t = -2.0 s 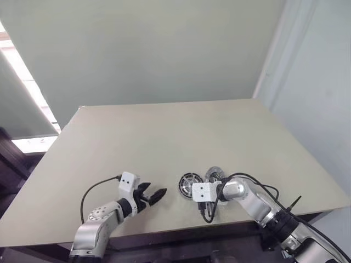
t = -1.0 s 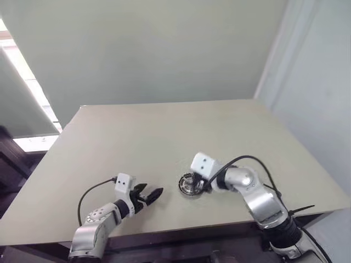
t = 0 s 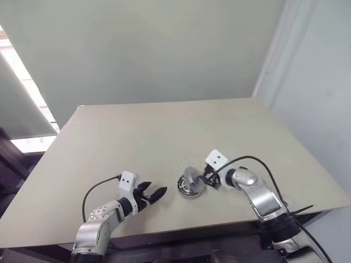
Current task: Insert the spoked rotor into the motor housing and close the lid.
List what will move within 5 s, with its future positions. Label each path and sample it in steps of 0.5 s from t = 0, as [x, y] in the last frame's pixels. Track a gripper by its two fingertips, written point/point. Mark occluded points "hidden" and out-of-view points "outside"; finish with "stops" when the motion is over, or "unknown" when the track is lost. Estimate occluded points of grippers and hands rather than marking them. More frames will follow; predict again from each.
left gripper: [151, 182]/[167, 187] [153, 183]/[169, 189] [154, 184]/[169, 190] [153, 185]/[169, 190] [153, 185]/[169, 191] [153, 185]/[169, 191] [154, 185]/[170, 191] [155, 186]/[171, 191] [157, 184]/[173, 191] [158, 183]/[174, 189] [163, 180]/[175, 184]
right gripper: [197, 179]/[199, 175] [191, 181]/[198, 171] [188, 185]/[197, 170] [187, 189]/[194, 174] [186, 189]/[193, 174] [185, 188]/[193, 175] stops

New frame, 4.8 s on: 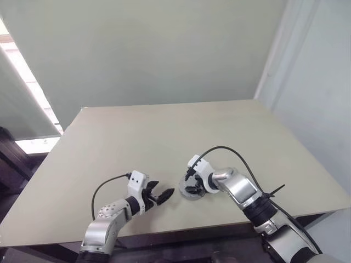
left gripper: [159, 181]/[175, 188] [169, 178]/[174, 176] [174, 178]/[180, 178] [178, 179]/[183, 179] [180, 180]/[186, 182] [181, 181]/[187, 182] [183, 181]/[188, 182] [182, 181]/[187, 182] [179, 181]/[184, 183] stops
right gripper: [185, 188]/[192, 178] [185, 188]/[193, 178] [185, 188]/[194, 177] [186, 188]/[195, 177] [186, 189]/[196, 178] [193, 187]/[199, 180] [200, 185]/[203, 182] [199, 178]/[209, 186] [192, 178]/[203, 190] [188, 179]/[199, 192] [188, 179]/[197, 192]

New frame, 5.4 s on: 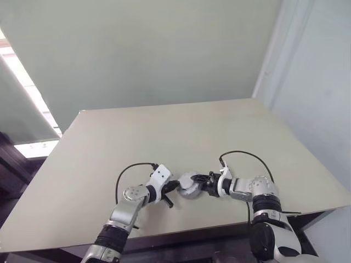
grey round motor lid: [189, 184] [189, 184] [186, 183] [177, 176] [177, 174] [177, 172] [177, 170] [175, 166] [142, 154] [122, 162] [120, 165]
round metal motor housing: [190, 187] [190, 187] [188, 186] [178, 179] [177, 176] [177, 175] [178, 173] [176, 169] [143, 156] [122, 163] [120, 166]
left gripper: [175, 181]/[180, 182] [175, 181]/[180, 183] [165, 180]/[178, 186] [168, 168]/[167, 177] [172, 164]/[172, 180] [175, 168]/[174, 178] [173, 165]/[173, 175] [171, 161]/[171, 172] [138, 149]/[139, 159] [119, 156]/[121, 166] [118, 151]/[127, 159]
right gripper: [191, 178]/[195, 188] [190, 178]/[195, 188] [189, 178]/[193, 187] [183, 171]/[185, 181] [182, 168]/[184, 178] [181, 167]/[184, 176] [179, 164]/[184, 176] [179, 163]/[186, 173] [194, 166]/[183, 175] [188, 165]/[177, 184] [194, 164]/[182, 181]

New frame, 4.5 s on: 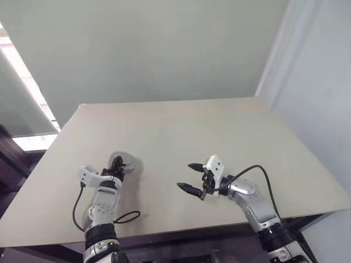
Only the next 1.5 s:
grey round motor lid: [122, 162] [120, 165] [118, 168] hidden
round metal motor housing: [122, 163] [120, 166] [118, 170] hidden
left gripper: [119, 156]/[121, 166] [118, 151]/[127, 159] [118, 146]/[134, 151] [129, 147]/[149, 151]
right gripper: [188, 165]/[177, 184] [194, 164]/[182, 181] [200, 163]/[188, 178] [212, 164]/[199, 177]

